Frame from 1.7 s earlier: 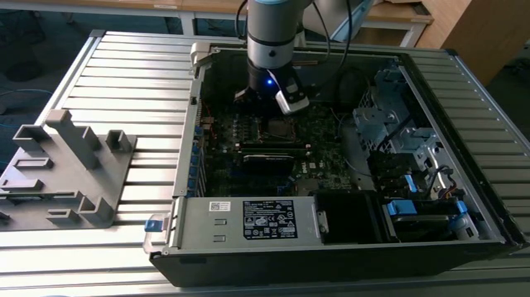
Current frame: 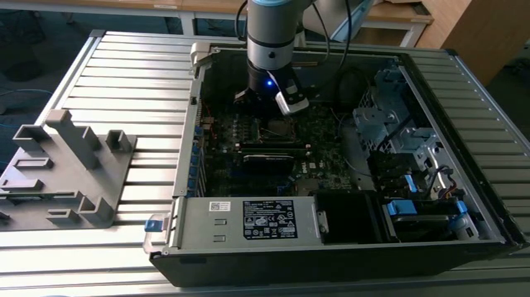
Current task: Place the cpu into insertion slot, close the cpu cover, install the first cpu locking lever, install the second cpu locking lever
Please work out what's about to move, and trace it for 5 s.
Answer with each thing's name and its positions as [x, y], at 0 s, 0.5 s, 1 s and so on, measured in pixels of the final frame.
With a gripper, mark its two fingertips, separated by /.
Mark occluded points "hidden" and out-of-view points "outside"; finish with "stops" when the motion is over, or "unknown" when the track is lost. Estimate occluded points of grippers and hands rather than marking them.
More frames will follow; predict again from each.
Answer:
gripper: [267, 130]/[267, 130] [267, 128]/[267, 128] [268, 127]/[267, 127] [268, 127]/[268, 127] [270, 127]/[270, 127] [274, 127]/[274, 127] [278, 127]/[277, 127] stops

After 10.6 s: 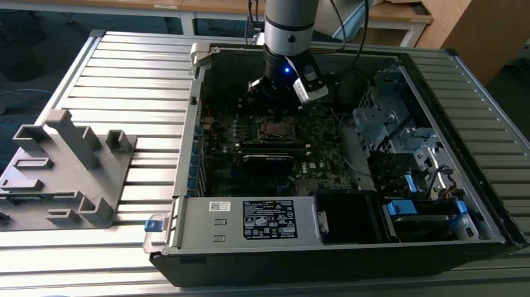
gripper: [279, 121]/[279, 121] [279, 121]/[279, 121] [279, 121]/[279, 121] [279, 120]/[279, 120] [280, 119]/[279, 119] [280, 118]/[279, 118] [280, 118]/[280, 118] [280, 118]/[280, 118] [279, 118]/[279, 118] [274, 118]/[273, 118] [267, 119]/[267, 119]

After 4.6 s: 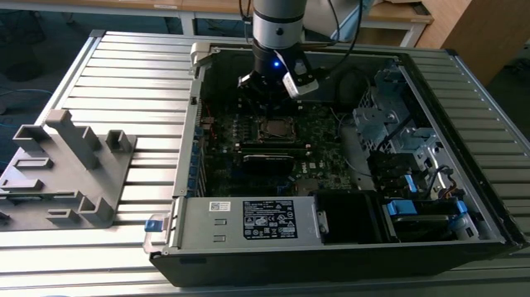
gripper: [272, 118]/[272, 118] [267, 119]/[266, 119] [267, 118]/[266, 118] [267, 117]/[266, 117] [267, 117]/[266, 117] [267, 116]/[266, 116] [267, 116]/[266, 116] [267, 116]/[266, 116] [264, 116]/[264, 116] [262, 116]/[261, 116] [260, 116]/[260, 117]

